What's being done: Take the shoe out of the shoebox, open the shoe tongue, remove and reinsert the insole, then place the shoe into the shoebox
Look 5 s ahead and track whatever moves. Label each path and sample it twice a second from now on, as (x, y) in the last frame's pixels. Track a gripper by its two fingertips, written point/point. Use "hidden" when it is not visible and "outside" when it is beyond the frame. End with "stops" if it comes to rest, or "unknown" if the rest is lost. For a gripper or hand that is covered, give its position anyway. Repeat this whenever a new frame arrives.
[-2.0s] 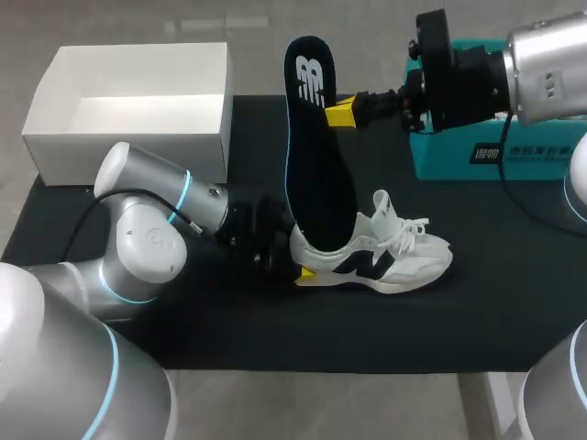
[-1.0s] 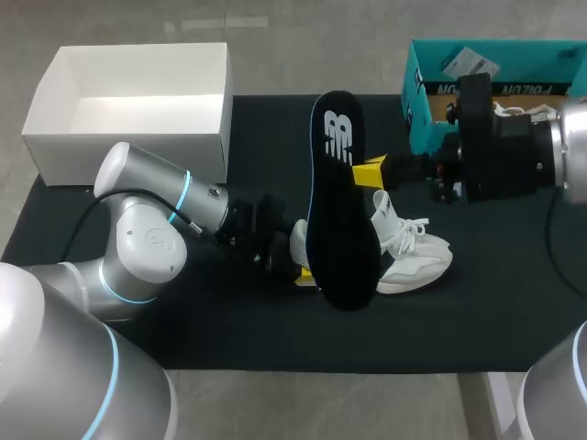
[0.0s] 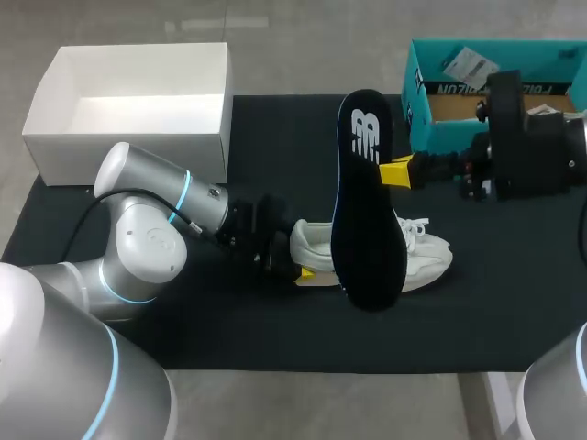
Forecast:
robot's left gripper: (312, 245)/(314, 275) (312, 245)/(314, 275) (312, 244)/(313, 277) (312, 238)/(311, 271) (312, 234)/(312, 269) (308, 234)/(307, 270) (298, 224)/(297, 260) (300, 211)/(301, 250) (298, 208)/(299, 248) (298, 208)/(299, 248) (317, 193)/(318, 232)

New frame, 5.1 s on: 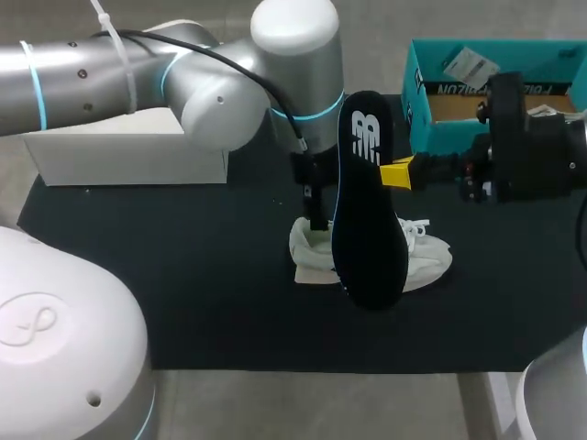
white sneaker: (370, 253) (370, 253) (369, 252) (369, 251) (367, 246) (363, 238) (354, 229) (345, 221) (337, 215) (333, 217) (330, 219)
robot's left gripper: (322, 189)/(323, 229) (350, 196)/(348, 232) (362, 214)/(361, 226) (361, 227)/(361, 227) (360, 227)/(360, 228) (356, 213)/(355, 213) (350, 193)/(349, 194) (348, 193)/(347, 193) (342, 191)/(341, 191) (333, 197)/(332, 196) (329, 197)/(329, 197)

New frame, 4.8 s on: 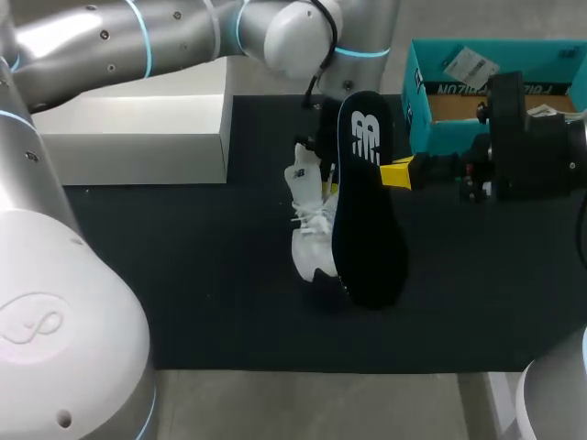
black and blue insole: (369, 204) (369, 204) (369, 204) (369, 204) (394, 180) (418, 155) (435, 133) (447, 114) (459, 94) (467, 64) (455, 42)
robot's left gripper: (329, 195)/(328, 194) (336, 204)/(335, 204) (347, 213)/(346, 213) (373, 199)/(343, 196) (392, 161)/(347, 163) (392, 126)/(351, 132) (380, 95)/(345, 108) (373, 90)/(341, 105) (374, 81)/(342, 101) (370, 39)/(345, 74) (366, 39)/(349, 77)
robot's right gripper: (382, 178)/(382, 177) (382, 178)/(382, 177) (382, 178)/(382, 177) (382, 178)/(382, 177) (382, 178)/(382, 177) (420, 134)/(421, 134) (475, 93)/(475, 94) (479, 65)/(480, 65) (481, 61)/(481, 61) (498, 43)/(498, 44) (473, 10)/(473, 11)

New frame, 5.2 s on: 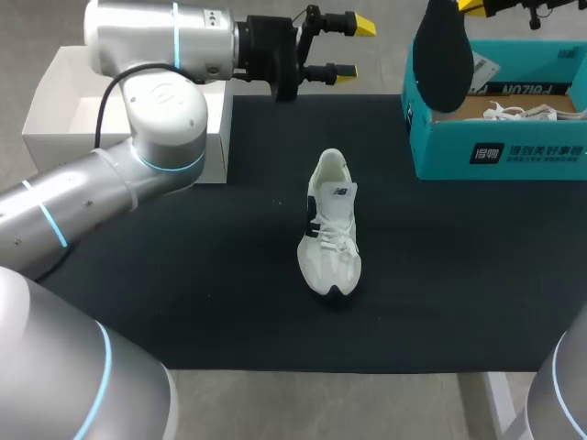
black and blue insole: (444, 34) (431, 33) (410, 39) (406, 42) (397, 39) (387, 36) (369, 38) (362, 41) (356, 44) (350, 45) (346, 45)
robot's left gripper: (374, 34)/(358, 71) (395, 32)/(382, 70) (404, 42)/(397, 71) (405, 66)/(405, 68) (402, 64)/(402, 65) (384, 59)/(384, 60) (365, 51)/(365, 52) (350, 52)/(350, 53) (345, 46)/(345, 48) (345, 51)/(345, 53) (341, 50)/(341, 52)
robot's right gripper: (458, 8)/(458, 9) (441, 14)/(442, 15) (419, 17)/(420, 18) (416, 19)/(416, 20) (412, 4)/(417, 20) outside/(437, 30) outside/(442, 35) (439, 3)/(444, 43) (432, 34)/(433, 75) stops

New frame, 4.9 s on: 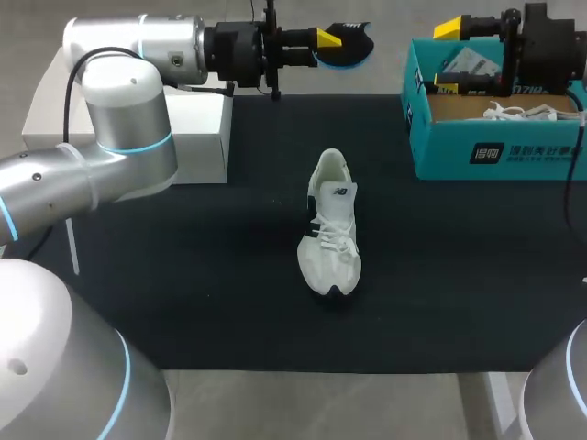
black and blue insole: (345, 44) (349, 48) (357, 55) (355, 65) (353, 74) (351, 82) (345, 86) (340, 82) (345, 85) (353, 90) (355, 98)
robot's left gripper: (341, 48)/(341, 50) (341, 42)/(341, 44) (349, 42)/(349, 43) (344, 42)/(344, 43) (350, 52)/(350, 52) (349, 52)/(349, 51) (343, 61)/(342, 59) (335, 56)/(335, 54) (335, 56)/(335, 55) (349, 59)/(349, 58) (350, 71)/(350, 70)
robot's right gripper: (433, 36)/(434, 77) (433, 36)/(434, 77) (433, 36)/(434, 77) (433, 36)/(434, 77) (433, 36)/(434, 77) (433, 36)/(434, 77) (433, 36)/(434, 77) (433, 36)/(434, 77) (433, 36)/(434, 77) (423, 33)/(430, 75) (385, 5)/(414, 45)

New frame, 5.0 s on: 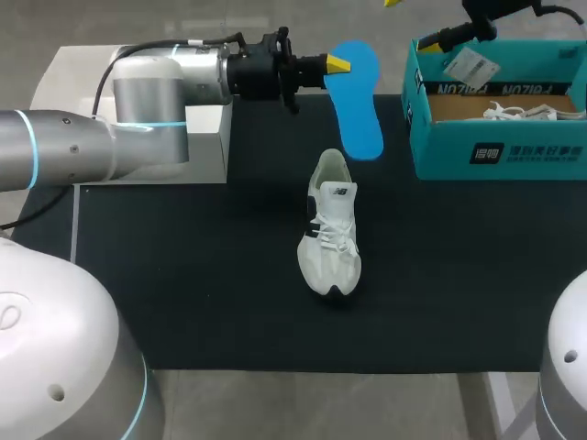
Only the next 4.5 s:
robot's right gripper: (385, 5)/(414, 45) (353, 14)/(400, 41) (337, 39)/(394, 48) (331, 44)/(389, 45) stops

